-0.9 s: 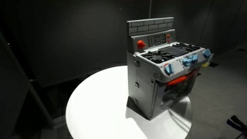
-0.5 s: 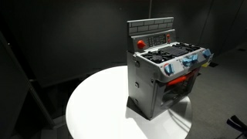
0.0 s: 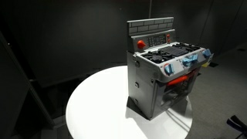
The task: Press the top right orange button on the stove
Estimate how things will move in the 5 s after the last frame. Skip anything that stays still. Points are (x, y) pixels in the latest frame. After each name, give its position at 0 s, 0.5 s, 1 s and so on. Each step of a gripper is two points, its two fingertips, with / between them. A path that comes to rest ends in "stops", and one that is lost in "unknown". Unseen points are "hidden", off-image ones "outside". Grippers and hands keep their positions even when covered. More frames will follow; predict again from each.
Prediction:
black two-finger robot gripper: outside (217, 26)/(227, 26) (195, 29)/(207, 29) (183, 32)/(196, 32) (178, 33)/(191, 32) (176, 33)/(189, 33) (176, 34)/(189, 34) (174, 36)/(187, 36) (172, 37)/(185, 36) (169, 37)/(182, 36) (169, 37)/(181, 36)

